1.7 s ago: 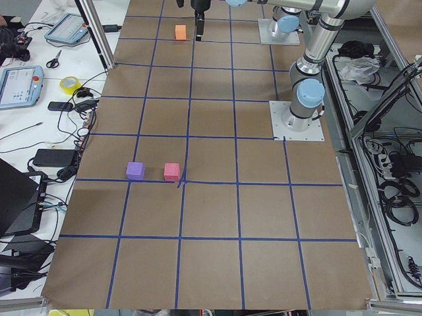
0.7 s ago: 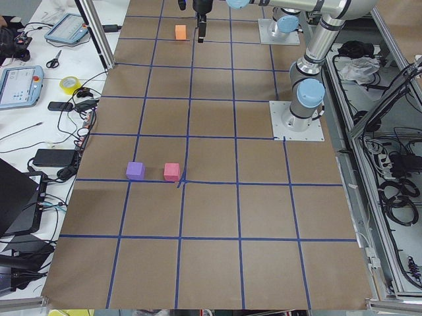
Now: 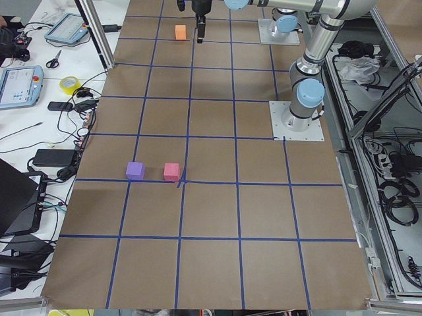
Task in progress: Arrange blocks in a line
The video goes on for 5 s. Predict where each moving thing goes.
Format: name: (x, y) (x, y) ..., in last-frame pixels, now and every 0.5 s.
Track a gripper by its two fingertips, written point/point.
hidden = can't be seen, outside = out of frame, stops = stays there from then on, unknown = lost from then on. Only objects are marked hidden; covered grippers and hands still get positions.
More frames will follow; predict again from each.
orange block: (181, 32) (181, 32) (181, 32) (181, 32) (180, 35) (178, 39) (176, 43) (178, 52) (180, 61) (181, 66) (181, 66)
robot's right gripper: (185, 2)/outside (175, 22)/(175, 14) (176, 34)/(176, 26) (181, 38)/(181, 30) (180, 38)/(181, 32) (179, 37)/(179, 32) (177, 51)/(178, 45) (180, 67)/(182, 61) (181, 71)/(182, 65) (181, 71)/(183, 63) (180, 64)/(183, 54)

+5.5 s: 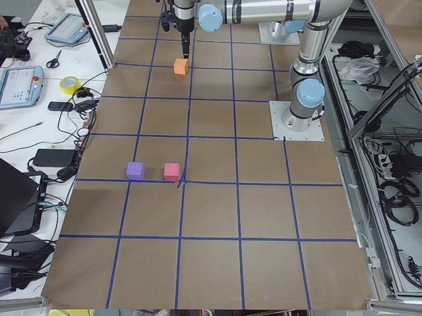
orange block: (181, 66) (181, 66) (181, 67) (181, 67) (181, 67) (179, 70) (174, 76) (169, 89) (164, 112) (158, 135) (151, 157)
robot's left gripper: (186, 60)/(185, 47) (178, 64)/(178, 52) (175, 67)/(176, 56) (178, 74)/(180, 63) (179, 75)/(181, 66) (180, 73)/(180, 67) (174, 75)/(173, 68) (171, 96)/(169, 89) (163, 125)/(163, 117) (158, 153)/(157, 144) (151, 170)/(151, 160)
robot's right gripper: (177, 28)/(179, 19) (178, 12)/(180, 3) (178, 6)/outside (181, 1)/outside outside outside outside stops

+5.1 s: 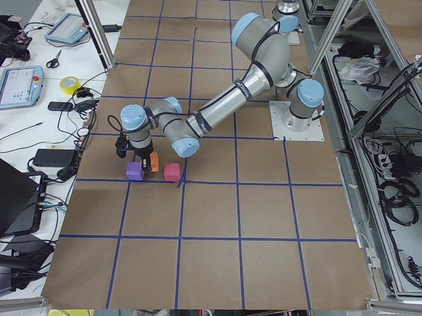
orange block: (150, 162) (150, 164) (151, 164) (151, 165) (153, 166) (156, 169) stops
robot's left gripper: (150, 170)/(149, 160) (149, 171)/(150, 161) (149, 172)/(151, 162) (150, 172)/(152, 163) (153, 175)/(154, 165) (154, 176)/(156, 166) stops

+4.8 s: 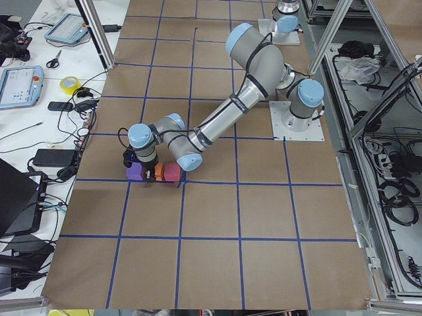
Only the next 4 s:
robot's left gripper: (154, 179)/(155, 169) (154, 179)/(155, 169) (151, 181)/(155, 164) (152, 163)/(156, 145) (173, 121)/(174, 102) (185, 81)/(183, 65) (194, 46)/(191, 31) (201, 44)/(198, 31) (200, 45)/(198, 31)

